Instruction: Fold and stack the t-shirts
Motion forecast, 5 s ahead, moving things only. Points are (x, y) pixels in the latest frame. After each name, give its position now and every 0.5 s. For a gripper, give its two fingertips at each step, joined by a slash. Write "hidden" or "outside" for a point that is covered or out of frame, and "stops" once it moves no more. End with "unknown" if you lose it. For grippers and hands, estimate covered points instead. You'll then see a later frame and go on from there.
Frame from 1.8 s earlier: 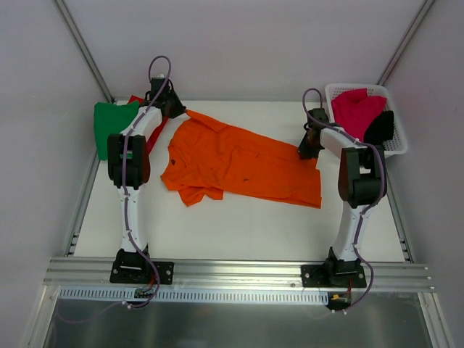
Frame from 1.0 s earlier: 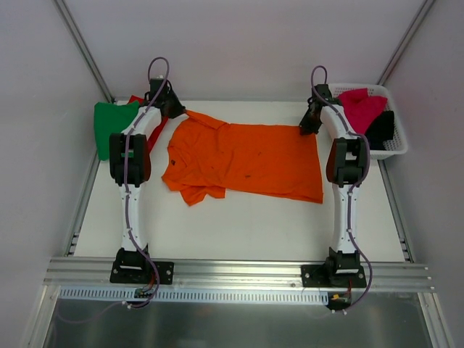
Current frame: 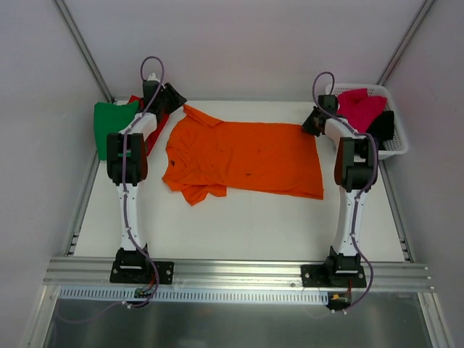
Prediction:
orange t-shirt: (241, 155) (241, 156) (241, 156) (241, 156) (241, 156) (241, 156) (241, 156) (241, 157) (241, 159) (238, 166) (238, 167)
robot's left gripper: (179, 104)/(185, 100) (174, 85)/(196, 81) (181, 153)/(202, 148) (180, 213)/(200, 205) (184, 212)/(203, 202) (191, 202)/(203, 193) (198, 204)/(199, 204) (195, 200)/(196, 199) (194, 204)/(195, 204) (196, 204)/(198, 203) (191, 206)/(193, 206)
robot's right gripper: (303, 130)/(303, 130) (293, 110)/(312, 117) (297, 147)/(316, 156) (297, 166)/(318, 176) (294, 170)/(315, 180) (294, 172)/(315, 181) (294, 174)/(315, 183) (296, 178)/(317, 187) (310, 190)/(332, 201) (316, 196)/(335, 204) (319, 197)/(327, 200)

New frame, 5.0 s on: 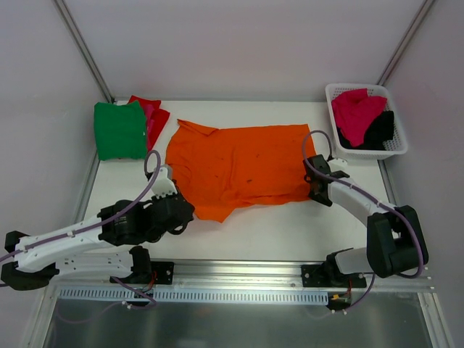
orange t-shirt: (238, 167) (238, 167) (238, 167) (238, 168) (238, 168) (239, 169) (242, 173) (248, 179) (248, 189) stops
robot's left gripper: (192, 206)/(193, 206) (189, 208)/(190, 207) (189, 208)/(190, 208) (188, 209)/(189, 209) (188, 210)/(190, 209) (187, 211)/(188, 211) (187, 211)/(189, 211) (183, 210)/(185, 210) (173, 219)/(202, 214) (169, 185)/(196, 178) (182, 138)/(205, 131)
robot's right gripper: (319, 197)/(327, 201) (322, 196)/(330, 200) (323, 196)/(331, 200) (321, 190)/(329, 194) (320, 186)/(326, 189) (322, 188)/(322, 188) (335, 188)/(335, 188) (344, 209)/(344, 209) (335, 203)/(362, 218) (326, 181)/(352, 192) (312, 159)/(337, 168)

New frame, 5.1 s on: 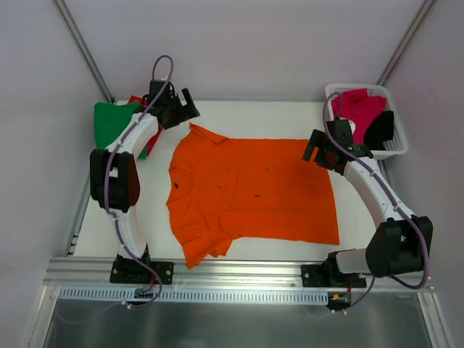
robot's left gripper: (178, 123)/(199, 114) (177, 124)/(190, 111) (184, 122)/(194, 108) (186, 126)/(195, 113) (190, 124)/(196, 112) (193, 121)/(194, 118) (193, 121)/(194, 120) (190, 110)/(190, 110) stops
robot's right gripper: (308, 158)/(333, 167) (308, 162)/(332, 171) (308, 164)/(333, 172) (309, 165)/(333, 174) (309, 166)/(333, 174) (310, 166)/(333, 174) (310, 166)/(333, 174) (310, 166)/(332, 174) (306, 162)/(329, 170) (306, 139)/(325, 145) (315, 132)/(330, 138)

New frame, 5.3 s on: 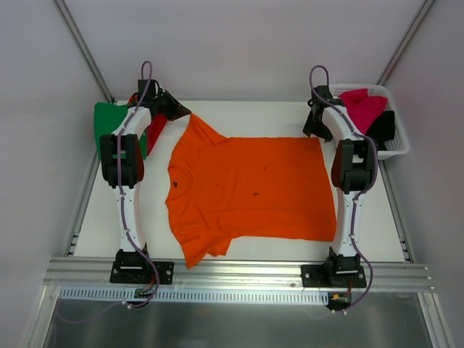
orange t-shirt: (246, 189) (246, 189) (239, 185) (234, 183) stops
robot's left gripper: (190, 112)/(191, 111) (190, 116)/(190, 115) (167, 114)/(167, 114) (167, 115)/(168, 114) (171, 116)/(171, 115) (177, 117)/(178, 116) (179, 120)/(180, 119) (180, 120)/(180, 119) (181, 123)/(181, 123) (181, 123)/(182, 122) (169, 136)/(186, 123)
robot's right gripper: (312, 137)/(326, 142) (311, 139)/(327, 143) (310, 140)/(326, 144) (303, 133)/(319, 138) (289, 123)/(304, 130) (281, 118)/(299, 122) (288, 119)/(306, 123) (298, 132)/(298, 132) (281, 161)/(281, 161) (283, 191)/(283, 191) (286, 200)/(286, 200)

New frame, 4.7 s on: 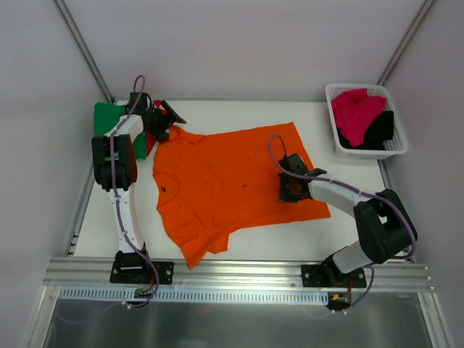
orange t-shirt: (234, 184) (234, 184) (234, 184) (234, 184) (231, 191) stops
robot's left gripper: (175, 136)/(186, 121) (178, 139)/(190, 134) (189, 214)/(190, 213) (188, 233)/(189, 232) (185, 247)/(186, 247) (170, 259)/(171, 259) (172, 187)/(197, 176) (161, 127)/(179, 113) (162, 126)/(175, 113) (163, 137)/(174, 126) (160, 133)/(171, 123)
robot's right gripper: (283, 200)/(283, 200) (287, 199)/(287, 199) (290, 198)/(290, 198) (292, 198)/(292, 198) (293, 198)/(293, 198) (293, 199)/(293, 199) (293, 200)/(293, 200) (290, 201)/(298, 202) (288, 203)/(304, 204) stops

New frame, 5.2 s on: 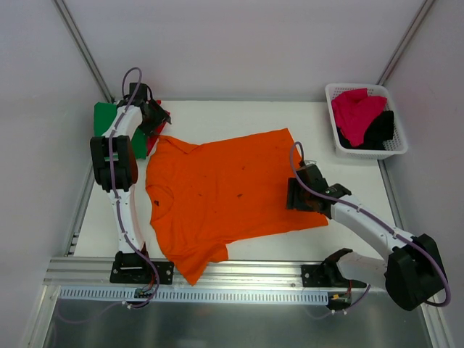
robot's left gripper: (159, 134)/(169, 123) (158, 136)/(169, 125) (158, 141)/(168, 131) (163, 134)/(165, 133) (161, 135)/(167, 129) (159, 130)/(167, 123) (160, 128)/(166, 122) (158, 135)/(165, 128) (160, 133)/(163, 131) (161, 133)/(162, 132) (160, 126)/(160, 126)

